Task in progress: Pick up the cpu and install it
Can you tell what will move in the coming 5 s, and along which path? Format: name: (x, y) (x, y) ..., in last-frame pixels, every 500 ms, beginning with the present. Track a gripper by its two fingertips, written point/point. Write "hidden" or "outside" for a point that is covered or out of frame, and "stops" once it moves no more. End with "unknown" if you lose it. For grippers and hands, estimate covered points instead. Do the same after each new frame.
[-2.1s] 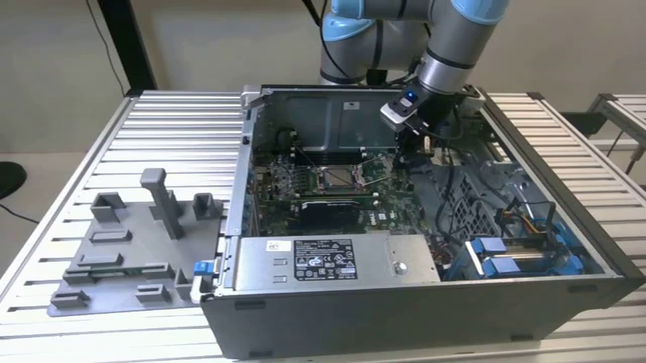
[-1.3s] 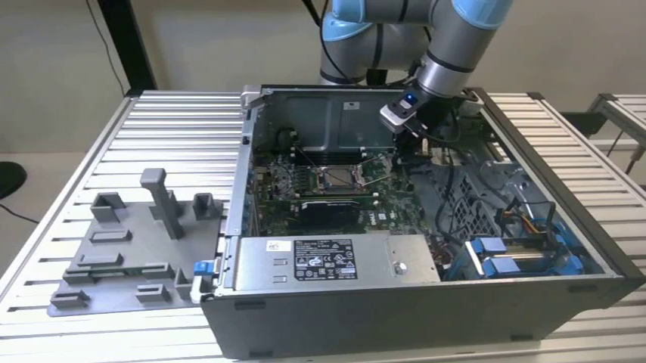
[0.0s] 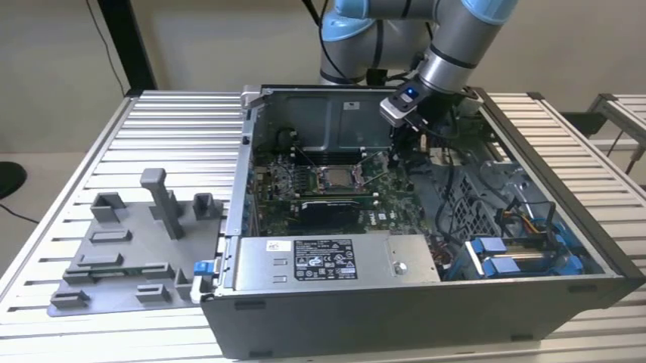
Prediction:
metal CPU socket cover frame: (374, 166) (372, 165) (369, 164) (367, 163) (363, 163) (359, 164) (354, 166) (349, 168) (345, 171) (341, 173) (340, 173)
gripper: (390, 166)/(390, 166) (387, 165)/(387, 165) (384, 164)/(384, 164) (379, 163)/(379, 163) (372, 163)/(372, 163) (365, 164)/(365, 164) (358, 164)/(358, 164) (351, 164)/(351, 164) (344, 164)/(344, 164) (333, 165)/(333, 165) (326, 166)/(326, 166)

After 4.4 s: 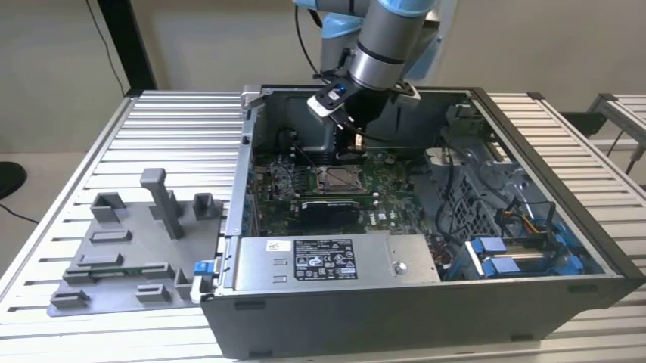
gripper: (335, 165)/(335, 165) (327, 166)/(327, 166) (324, 168)/(324, 168) (322, 169)/(322, 169) (321, 172)/(321, 172) (320, 174)/(320, 174) (320, 175)/(320, 175) (320, 174)/(320, 174) (320, 166)/(320, 166) (319, 163)/(319, 163) (316, 162)/(316, 162)

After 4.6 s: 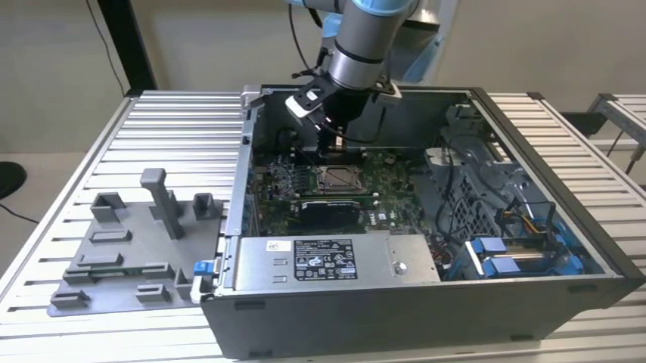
gripper: (319, 163)/(319, 163) (315, 162)/(315, 162) (314, 162)/(314, 162) (315, 160)/(315, 160) (316, 159)/(316, 159) (316, 157)/(316, 157) (313, 157)/(313, 157) (308, 155)/(308, 155) (306, 151)/(306, 151) (305, 147)/(305, 147) (301, 146)/(301, 146)

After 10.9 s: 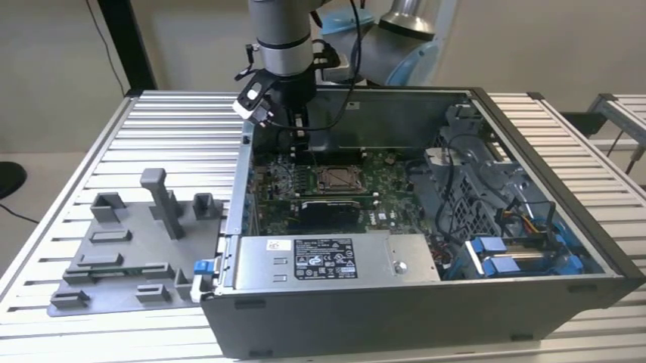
gripper: (302, 148)/(302, 148) (305, 147)/(305, 147) (306, 146)/(306, 146) (307, 146)/(307, 146) (308, 145)/(308, 145) (308, 143)/(308, 143) (309, 142)/(309, 142) (310, 142)/(310, 142) (314, 143)/(314, 143) (318, 143)/(318, 143) (319, 144)/(319, 144)

